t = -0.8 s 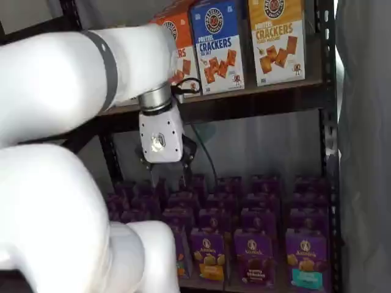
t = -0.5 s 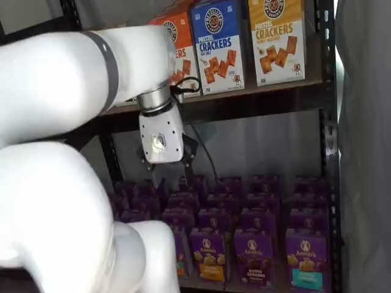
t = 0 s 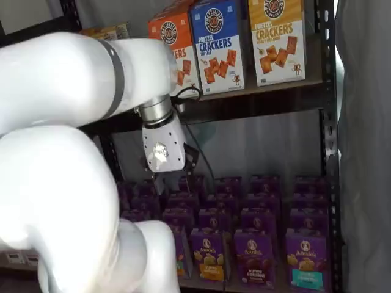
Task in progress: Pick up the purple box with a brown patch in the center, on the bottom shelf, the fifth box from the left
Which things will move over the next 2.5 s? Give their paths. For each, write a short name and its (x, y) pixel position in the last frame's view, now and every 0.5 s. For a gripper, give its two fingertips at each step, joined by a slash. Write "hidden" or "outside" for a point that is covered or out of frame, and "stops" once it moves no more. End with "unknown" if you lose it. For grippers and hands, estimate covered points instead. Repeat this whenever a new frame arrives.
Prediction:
gripper: (162, 189)/(191, 187) (171, 202)/(199, 201) (184, 224)/(210, 223) (191, 246)/(217, 246) (198, 255)/(223, 254) (206, 250)/(230, 250)

